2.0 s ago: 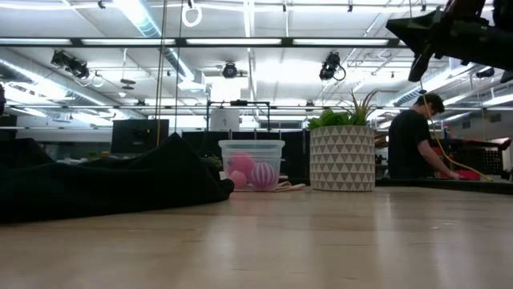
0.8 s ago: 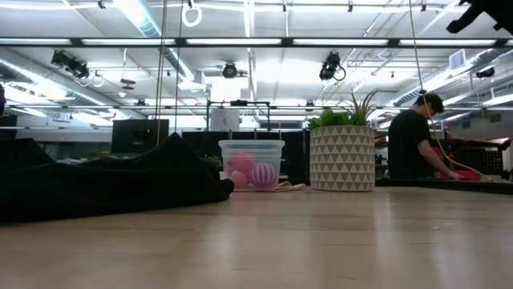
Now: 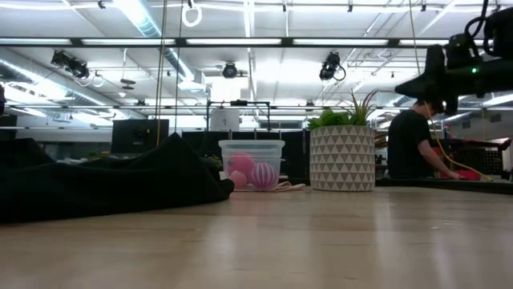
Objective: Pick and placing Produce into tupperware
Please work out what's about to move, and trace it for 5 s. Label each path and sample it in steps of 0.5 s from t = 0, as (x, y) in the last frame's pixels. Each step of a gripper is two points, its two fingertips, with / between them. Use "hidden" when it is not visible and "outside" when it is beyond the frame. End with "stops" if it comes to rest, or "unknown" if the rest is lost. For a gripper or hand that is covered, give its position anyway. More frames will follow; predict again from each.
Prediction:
robot's right gripper: (395, 91)/(395, 91) (387, 79)/(387, 79) (412, 45)/(412, 45) (413, 72)/(413, 72) (408, 77)/(407, 78) stops

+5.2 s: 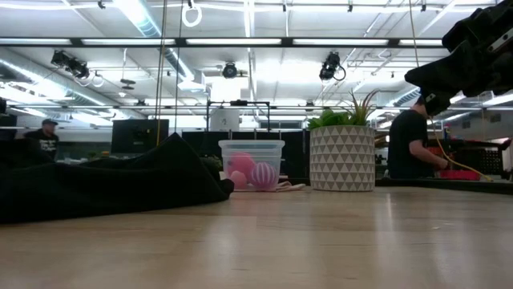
robot's left gripper: outside outside outside (116, 13)/(116, 13) (119, 64)/(119, 64) (126, 71)/(126, 71) (129, 63)/(126, 60) stops

